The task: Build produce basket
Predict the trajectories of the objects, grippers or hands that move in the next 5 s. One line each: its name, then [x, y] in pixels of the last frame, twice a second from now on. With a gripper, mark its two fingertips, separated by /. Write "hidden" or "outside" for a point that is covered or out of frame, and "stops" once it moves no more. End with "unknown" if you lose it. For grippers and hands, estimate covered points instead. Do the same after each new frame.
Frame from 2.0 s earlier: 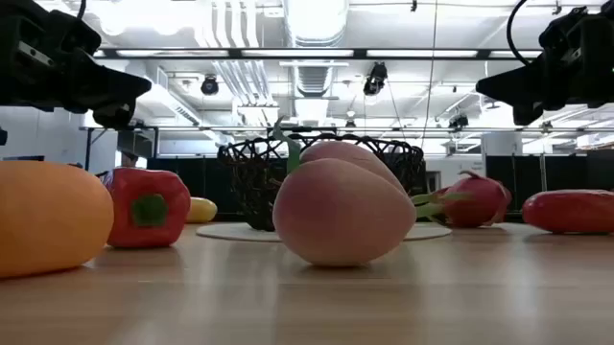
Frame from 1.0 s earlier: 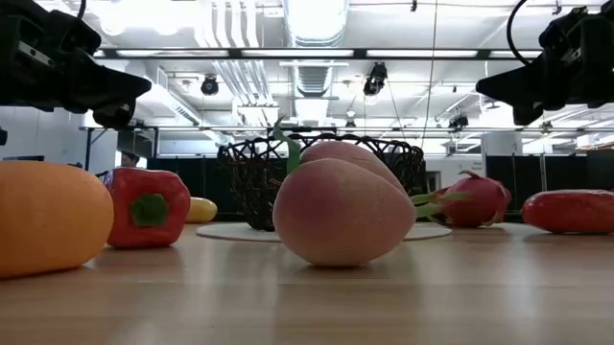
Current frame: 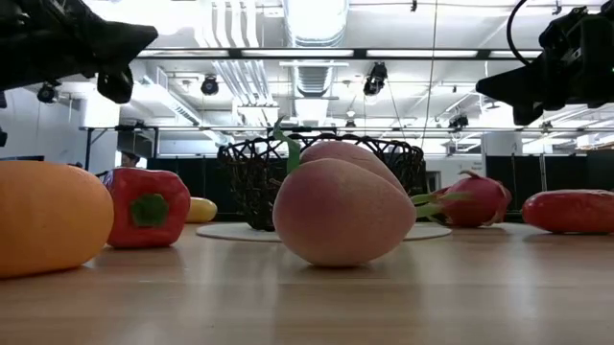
red bell pepper: [144, 207] [144, 207] [144, 207] [143, 207] [142, 208] [150, 198] [165, 180] hidden hidden hidden [279, 198]
robot's left gripper: [164, 48]/[164, 48] [209, 60]/[209, 60] [192, 120]/[172, 116] [173, 198]/[143, 203] [165, 202]/[138, 208] [169, 206]/[159, 208] [198, 158]/[196, 158] [361, 39]/[362, 39] [311, 159]/[311, 159] [308, 163]/[314, 163] [290, 82]/[296, 80]

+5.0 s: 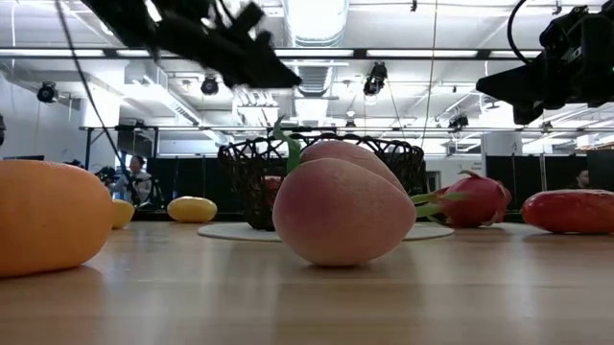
yellow potato: [192, 209] [192, 209] [192, 209] [191, 209] [186, 203] [197, 158] [256, 85] [322, 117] hidden hidden hidden
robot's left gripper: [290, 82]/[296, 80] [188, 113]/[198, 115] [174, 177]/[186, 181] [194, 185]/[191, 196] [188, 206]/[182, 217] [192, 155]/[192, 165] [269, 77]/[278, 68] [332, 139]/[346, 138] [335, 183]/[352, 191] [336, 182]/[355, 190] [349, 98]/[371, 95]

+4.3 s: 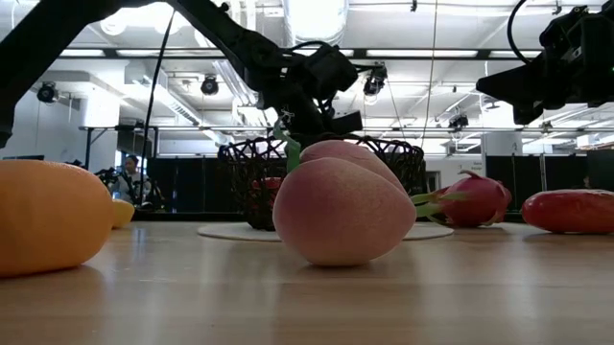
oblong red mango: [576, 211] [576, 211] [576, 211] [576, 211] [576, 211] [576, 211] [582, 205] [541, 172] [471, 121] [356, 133] hidden
robot's left gripper: [335, 183]/[352, 191] [341, 151]/[362, 156] [317, 47]/[339, 42] [259, 62]/[280, 52] [255, 65]/[278, 57] stops
robot's right gripper: [479, 93]/[478, 93] [479, 92]/[478, 93] [479, 90]/[478, 91] [484, 70]/[483, 72] [521, 143]/[521, 143] [546, 174]/[539, 169] [556, 201]/[541, 190] [549, 196]/[540, 191] [442, 92]/[443, 95] [338, 101]/[337, 102] [347, 165]/[341, 157]

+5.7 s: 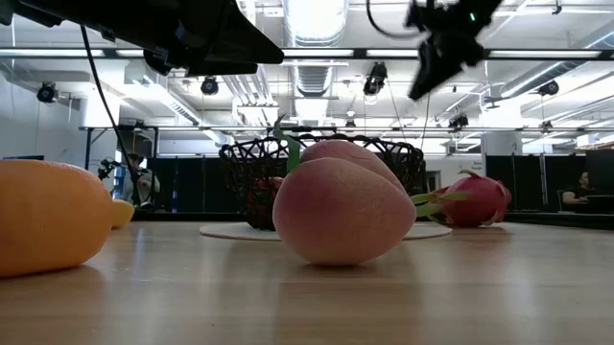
red bell pepper: [275, 198] [275, 198] [275, 196] [281, 184] [289, 198] stops
pink dragon fruit: [468, 201] [468, 201] [461, 202] [472, 198] [475, 159] [406, 68] [389, 103] [372, 139] [349, 174] hidden hidden
black wire basket: [321, 182] [321, 182] [324, 180] [333, 175] [331, 183] stops
robot's left gripper: [254, 67]/[277, 58] [254, 67]/[277, 59] [254, 68]/[277, 60] [254, 68]/[277, 60] [254, 68]/[277, 60] [254, 68]/[277, 60] [254, 68]/[278, 60] [254, 68]/[278, 59] [255, 68]/[278, 59] [255, 67]/[278, 59] [241, 20]/outside
robot's right gripper: [418, 95]/[414, 90] [435, 173]/[427, 168] [433, 201]/[429, 196] [440, 198]/[438, 196] [443, 136]/[443, 136] [397, 0]/[397, 0] [380, 82]/[380, 82] [363, 118]/[364, 118] [386, 104]/[388, 105] [427, 58]/[425, 60] [490, 75]/[488, 76]

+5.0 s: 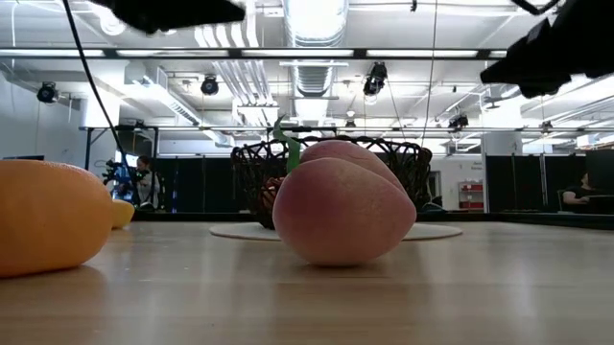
peach with green leaf: [343, 204] [343, 204] [343, 204] [360, 204] [371, 203] [380, 203] [399, 203] [426, 201] [438, 200] [422, 163] [376, 104]
robot's left gripper: [241, 20]/outside [257, 151]/[251, 136] [273, 170]/[279, 172] [282, 187]/[286, 189] [286, 188]/[290, 191] [291, 185]/[299, 193] [331, 204]/[339, 209] [343, 205]/[353, 211] [343, 207]/[353, 213] [311, 176]/[319, 179] [240, 84]/[249, 85]
robot's right gripper: [490, 75]/[488, 76] [470, 94]/[468, 94] [463, 87]/[461, 88] [463, 87]/[461, 88] [463, 88]/[461, 88] [461, 89]/[459, 89] [499, 152]/[494, 153] [480, 121]/[466, 121] [493, 182]/[414, 177] [451, 197]/[407, 183] [355, 72]/[359, 73]

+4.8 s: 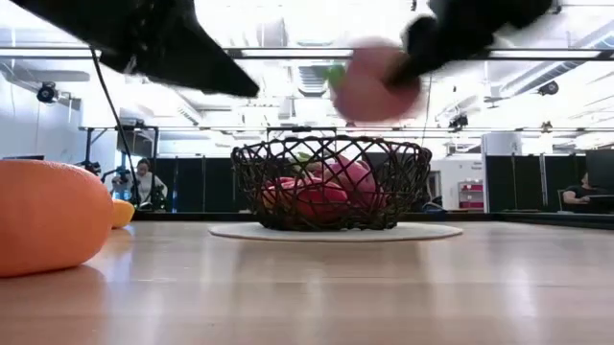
red bell pepper: [289, 198] [289, 198] [268, 198] [267, 198] [272, 198] [267, 196] stops
oblong red mango: [317, 201] [317, 201] [297, 202] [297, 203] [305, 203] [299, 203] stops
pink dragon fruit: [343, 181] [343, 182] [329, 182] [326, 179] [330, 178] [317, 177] [313, 174] stops
peach with green leaf: [375, 82] [377, 137] [369, 165] [377, 165] [383, 175] [364, 184] [357, 190] stops
black wire basket: [331, 183] [331, 183] [314, 182] [312, 182] [320, 182] [315, 182] stops
round white mat: [336, 231] [336, 231] [317, 232] [315, 233] [323, 233] [318, 233] stops
robot's left gripper: [244, 90]/[251, 90] [241, 105]/[252, 107] [242, 110]/[252, 113] [242, 110]/[252, 113] [242, 110]/[252, 113] [242, 110]/[252, 112] [242, 109]/[252, 112] [240, 105]/[249, 109] outside outside outside
robot's right gripper: [387, 77]/[376, 83] [368, 128]/[382, 125] [369, 160]/[383, 151] [371, 136]/[378, 132] [375, 153]/[377, 148] [347, 143]/[355, 142] [354, 153]/[363, 149] [367, 85]/[373, 92] [460, 43]/[447, 55] [476, 53]/[461, 61] [475, 54]/[461, 61]

